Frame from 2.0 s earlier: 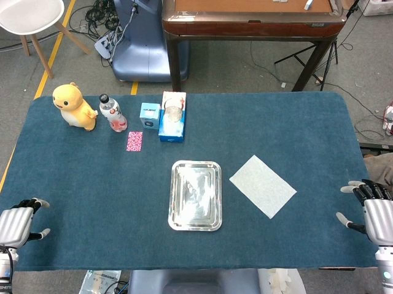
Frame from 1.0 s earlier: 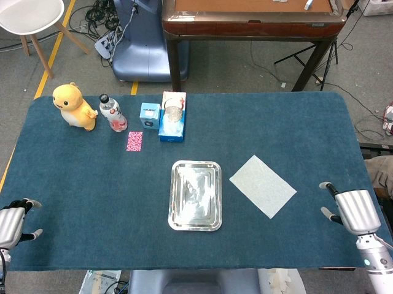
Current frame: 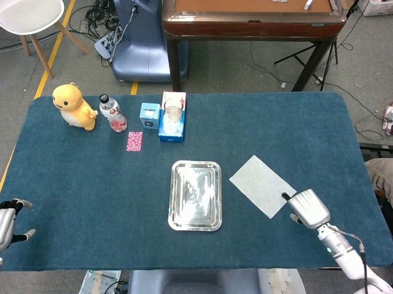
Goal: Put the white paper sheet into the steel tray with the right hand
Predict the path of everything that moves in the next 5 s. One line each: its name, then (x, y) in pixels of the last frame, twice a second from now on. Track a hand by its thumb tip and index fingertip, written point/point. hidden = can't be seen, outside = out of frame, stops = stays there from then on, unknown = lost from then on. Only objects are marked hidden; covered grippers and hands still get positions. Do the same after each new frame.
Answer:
white paper sheet: (263, 186) (263, 186) (263, 186) (263, 186) (261, 185) (259, 182) (258, 180) (256, 179) (253, 175) (247, 171) (232, 164)
left robot hand: (34, 230)/(32, 206) (32, 230)/(29, 206) (30, 229)/(27, 204) (29, 229)/(26, 203) (29, 228)/(26, 203) (29, 228)/(25, 203) (28, 228)/(25, 203) (26, 228)/(23, 203) (20, 230)/(17, 205) (17, 233)/(14, 207) (16, 233)/(13, 207)
right robot hand: (290, 216)/(283, 196) (282, 216)/(273, 198) (277, 217)/(266, 200) (274, 215)/(263, 199) (271, 214)/(260, 199) (267, 211)/(259, 198) (263, 208)/(258, 197) (260, 203)/(257, 194) (255, 194)/(253, 185) (245, 184)/(243, 176) (219, 173)/(216, 165)

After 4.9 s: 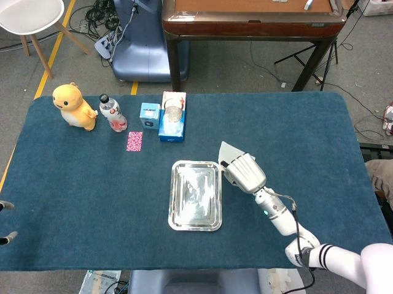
white paper sheet: (236, 163) (216, 167) (198, 183) (195, 192) (196, 195) stops
left robot hand: (17, 233)/(14, 207) (12, 233)/(9, 207) (10, 235)/(7, 209) (9, 237)/(6, 211) (9, 240)/(6, 214) (8, 240)/(5, 214) (10, 238)/(7, 212) (10, 237)/(8, 211) (11, 238)/(10, 212) (18, 238)/(17, 213) (26, 240)/(26, 215)
right robot hand: (225, 173)/(222, 165) (196, 175)/(192, 167) (177, 192)/(173, 186) (174, 205)/(169, 198) (178, 208)/(174, 203) (181, 208)/(176, 201) (182, 207)/(175, 198) (183, 207)/(170, 194) (191, 207)/(173, 190) (225, 189)/(216, 175) (277, 190)/(272, 168)

